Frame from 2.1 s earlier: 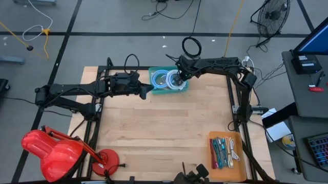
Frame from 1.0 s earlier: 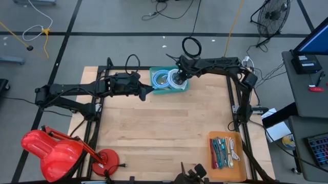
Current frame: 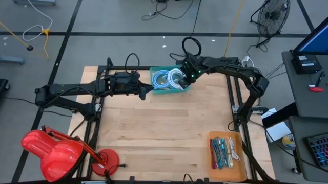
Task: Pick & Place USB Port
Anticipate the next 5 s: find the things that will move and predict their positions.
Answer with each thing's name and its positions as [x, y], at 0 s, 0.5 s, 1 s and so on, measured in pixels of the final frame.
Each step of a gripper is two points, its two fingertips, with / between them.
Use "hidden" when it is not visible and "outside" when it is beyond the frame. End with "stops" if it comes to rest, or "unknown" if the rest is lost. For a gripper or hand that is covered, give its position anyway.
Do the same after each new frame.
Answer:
robot's left gripper: [153, 86]/[154, 88] [152, 86]/[154, 88] [152, 86]/[154, 88] [152, 86]/[154, 87] [152, 86]/[154, 87] [152, 85]/[154, 86] [153, 82]/[154, 83] [151, 91]/[153, 92] [164, 103]/[164, 103] [164, 98]/[164, 98] [160, 93]/[160, 93]
robot's right gripper: [183, 84]/[183, 84] [182, 88]/[182, 88] [181, 87]/[181, 87] [181, 86]/[181, 86] [181, 88]/[181, 88] [176, 73]/[176, 73] [180, 78]/[180, 78] [184, 94]/[184, 94] [184, 99]/[184, 99] [180, 98]/[180, 98] [182, 94]/[182, 94]

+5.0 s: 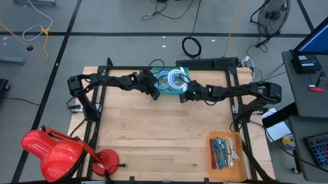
robot's left gripper: [160, 93]/[160, 93] [160, 91]/[160, 91] [159, 90]/[159, 90] [159, 89]/[159, 89] [166, 102]/[166, 102] [166, 105]/[166, 105] [166, 104]/[166, 104] [166, 104]/[166, 104] [165, 105]/[165, 105] [166, 105]/[166, 105] [172, 103]/[172, 103]
robot's right gripper: [182, 94]/[182, 94] [184, 89]/[184, 89] [185, 87]/[185, 87] [185, 87]/[185, 87] [175, 99]/[175, 99] [193, 138]/[193, 138] [203, 152]/[203, 152] [209, 159]/[209, 159] [198, 159]/[198, 159] [182, 105]/[182, 105] [187, 87]/[187, 87]

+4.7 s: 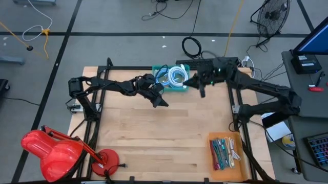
robot's left gripper: [168, 106]/[168, 106] [173, 100]/[173, 100] [174, 97]/[174, 97] [174, 96]/[174, 96] [174, 95]/[174, 95] [174, 95]/[174, 95] [174, 96]/[174, 96] [174, 95]/[174, 95] [162, 64]/[162, 64] [134, 75]/[134, 75] [132, 92]/[132, 92]
robot's right gripper: [182, 85]/[182, 85] [194, 98]/[194, 98] [208, 100]/[208, 100] [209, 103]/[209, 103] [209, 106]/[209, 106] [209, 109]/[209, 109] [205, 115]/[205, 115] stops

